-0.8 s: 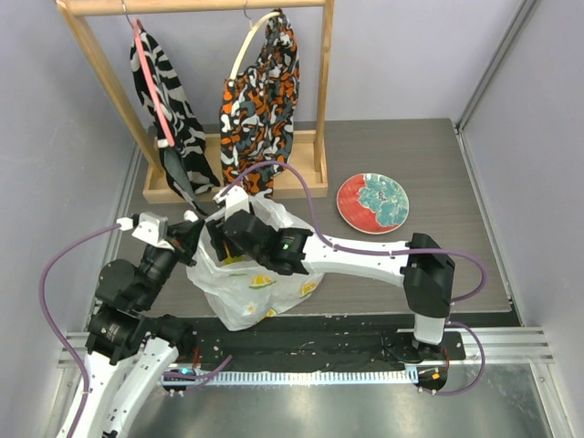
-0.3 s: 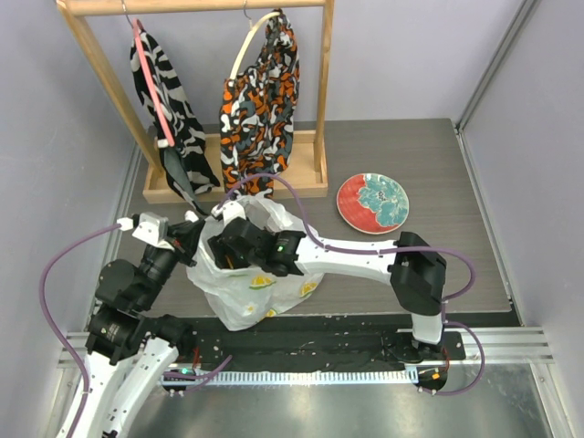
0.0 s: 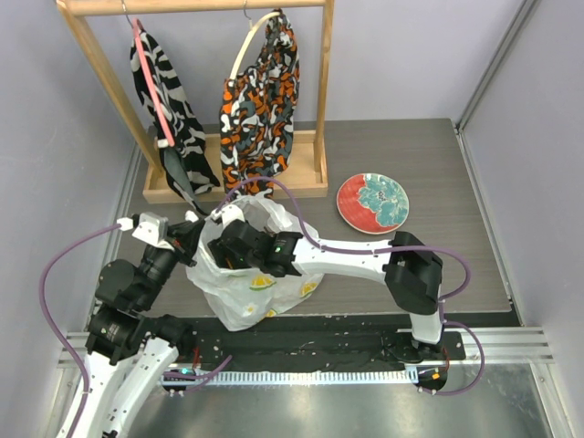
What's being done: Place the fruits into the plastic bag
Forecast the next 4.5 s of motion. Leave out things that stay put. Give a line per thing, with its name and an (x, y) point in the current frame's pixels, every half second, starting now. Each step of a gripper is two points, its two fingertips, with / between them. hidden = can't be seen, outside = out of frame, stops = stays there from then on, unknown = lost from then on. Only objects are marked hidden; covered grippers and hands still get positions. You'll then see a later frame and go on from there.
white plastic bag with lemon print: (256, 265) (256, 265) (256, 265) (256, 265) (256, 265) (263, 230) (284, 205) (283, 217) stops
round yellow-orange fruit: hidden hidden (258, 256) (257, 256) (256, 256) hidden (276, 191) hidden (269, 217) (269, 217)
robot's left gripper: (202, 218)/(203, 219) (202, 219)/(203, 219) (201, 219)/(202, 219) (199, 218)/(200, 219) (200, 218)/(201, 218) (204, 180)/(205, 180) (210, 147)/(211, 148) (217, 168)/(225, 170) (177, 176)/(216, 186) (151, 185)/(191, 182)
robot's right gripper: (220, 267)/(240, 253) (215, 271)/(241, 252) (219, 246)/(247, 229) (248, 228)/(274, 213) (268, 230)/(293, 220) (287, 177)/(287, 177) (342, 159)/(342, 159) (331, 182)/(341, 180) (331, 182)/(369, 175) (389, 170)/(430, 176)

